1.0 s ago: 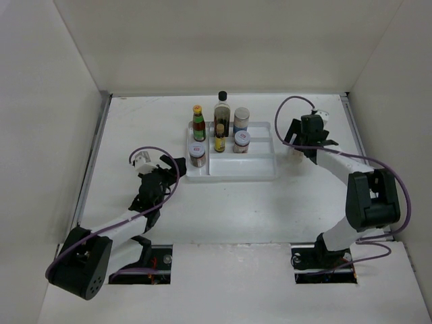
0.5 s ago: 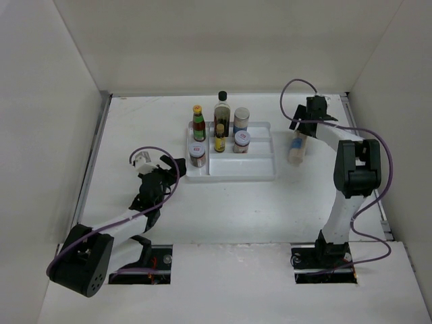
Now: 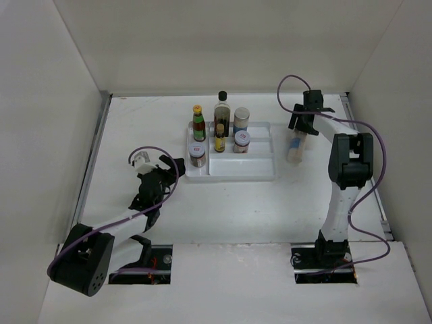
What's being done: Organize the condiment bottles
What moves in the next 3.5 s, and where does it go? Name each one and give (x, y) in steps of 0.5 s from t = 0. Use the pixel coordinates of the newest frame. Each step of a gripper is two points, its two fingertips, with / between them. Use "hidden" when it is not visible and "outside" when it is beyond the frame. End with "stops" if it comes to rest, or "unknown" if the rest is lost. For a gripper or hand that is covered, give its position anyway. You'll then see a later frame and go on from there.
white shaker with blue label: (297, 146) (296, 142) (286, 118) (270, 114) (262, 119) stops
robot's left gripper: (166, 169)/(181, 159) (165, 168)/(180, 158) (165, 168)/(180, 158) (164, 167)/(178, 157) (163, 167)/(177, 157) (158, 168)/(172, 156) (157, 168)/(172, 155) (149, 160)/(165, 145)
robot's right gripper: (294, 128)/(310, 132) (294, 132)/(308, 135) (285, 103)/(300, 105) (267, 100)/(283, 101) (260, 108)/(275, 110) (256, 112)/(277, 114) (266, 125)/(287, 132) (259, 151)/(279, 157)

